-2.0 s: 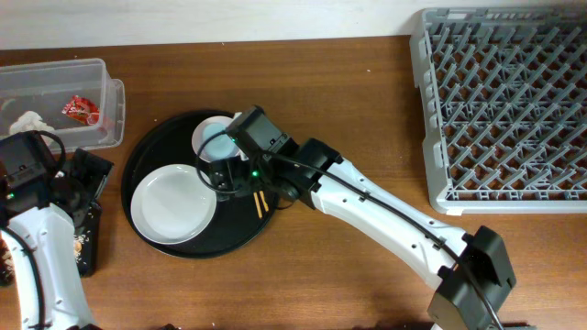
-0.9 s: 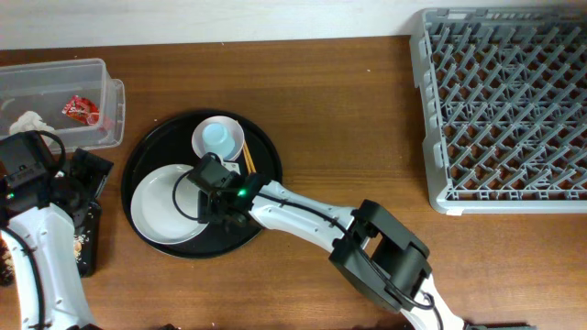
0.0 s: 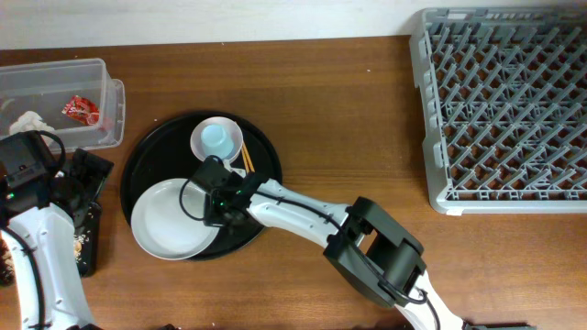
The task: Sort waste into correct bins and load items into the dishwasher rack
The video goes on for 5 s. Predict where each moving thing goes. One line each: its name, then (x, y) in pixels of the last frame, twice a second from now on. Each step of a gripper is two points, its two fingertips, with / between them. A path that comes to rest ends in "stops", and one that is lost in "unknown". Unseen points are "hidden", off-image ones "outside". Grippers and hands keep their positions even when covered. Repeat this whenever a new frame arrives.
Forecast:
white plate: (175, 219) (208, 183) (377, 103) (505, 55) (512, 61) (507, 80) (515, 89) (517, 87) (508, 85) (499, 87) (489, 89)
robot's right gripper: (221, 217)/(221, 217) (257, 181)/(257, 181) (448, 121)/(448, 121) (551, 73)/(551, 73) (532, 59)/(532, 59) (542, 61)/(542, 61) (496, 62)/(507, 63) (491, 86)/(496, 88) (466, 89)/(468, 90) (467, 96)/(468, 97) (441, 20)/(473, 30)

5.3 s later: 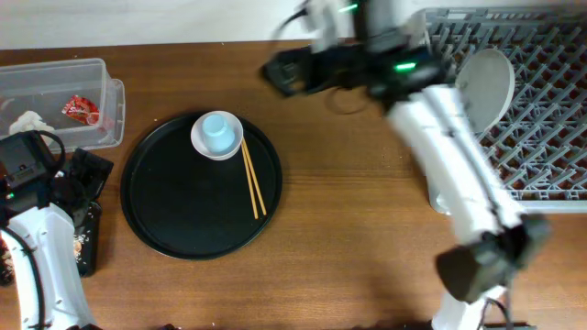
light blue cup: (216, 132) (216, 132) (216, 132) (227, 121) (402, 138) (576, 155) stops
pale pink bowl: (216, 135) (216, 135) (216, 135) (216, 135) (216, 135) (216, 135) (216, 135) (216, 135) (214, 135) (236, 100) (329, 46)
robot's right gripper: (262, 74)/(298, 64) (199, 137)/(235, 119) (198, 133)/(226, 119) (214, 104)/(235, 95) outside outside outside/(520, 6) (225, 123)/(243, 121) (226, 144)/(241, 144) (233, 142)/(234, 142) (375, 4)/(375, 4)

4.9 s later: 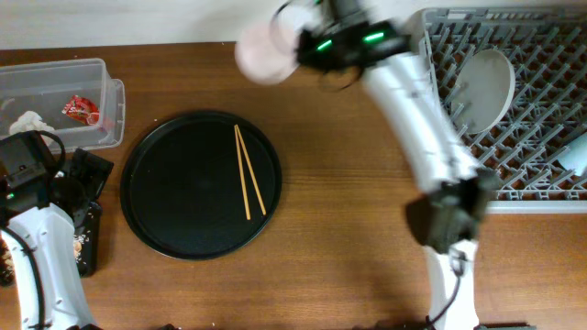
pale pink bowl: (266, 54) (581, 16) hidden hidden hidden hidden (575, 101) (567, 99) stops
robot's right gripper: (300, 53)/(300, 53) outside outside outside outside outside (551, 82)/(583, 83) (482, 54)/(531, 64) (243, 110)/(285, 99) (242, 166)/(255, 163) (248, 172)/(258, 170)

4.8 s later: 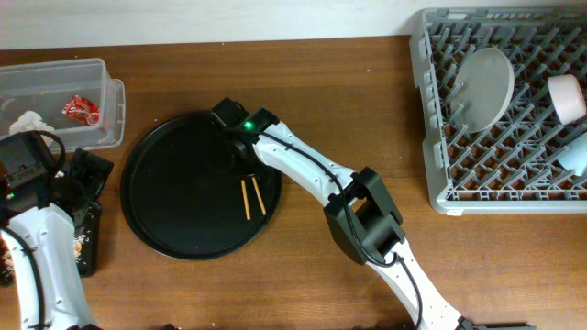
wooden chopstick: (250, 170) (255, 169) (335, 136) (465, 82) hidden (443, 115) (443, 115) (443, 115) hidden hidden hidden
wooden chopstick: (242, 172) (245, 174) (246, 175) (246, 175) (246, 175) (246, 175) (246, 175) (267, 155) (357, 57) hidden hidden
robot's right gripper: (246, 172)/(257, 170) (253, 173)/(253, 173) (382, 66)/(382, 66) (467, 79)/(474, 79) (360, 83)/(377, 85) (225, 176)/(241, 173) (240, 172)/(255, 171) (252, 179)/(252, 179) (356, 57)/(356, 57) (469, 66)/(470, 67) (429, 79)/(450, 82)

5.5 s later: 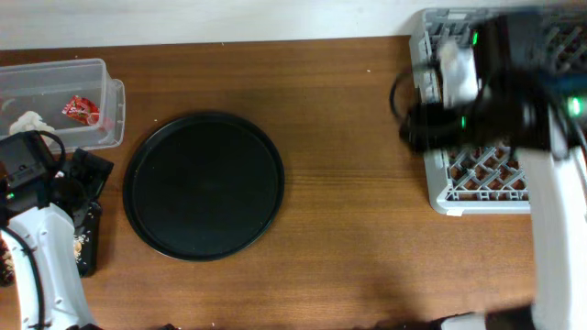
robot's left gripper: (81, 213)/(102, 169) (81, 213)/(102, 168) (81, 213)/(102, 168) (81, 213)/(102, 168) (81, 213)/(102, 168) (81, 213)/(102, 168) (80, 213)/(101, 168) (123, 205)/(164, 179) (160, 229)/(201, 219) (147, 210)/(197, 209) (143, 211)/(194, 208)
robot's right gripper: (402, 136)/(437, 134) (392, 220)/(445, 226) (379, 193)/(426, 189) (396, 204)/(445, 187) (417, 195)/(465, 192) (416, 199)/(463, 198) stops

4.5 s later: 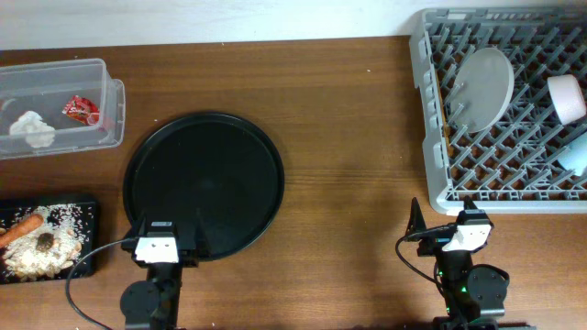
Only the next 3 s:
robot's left gripper: (147, 210)/(197, 209) (143, 211)/(194, 208) (134, 213)/(186, 208) stops

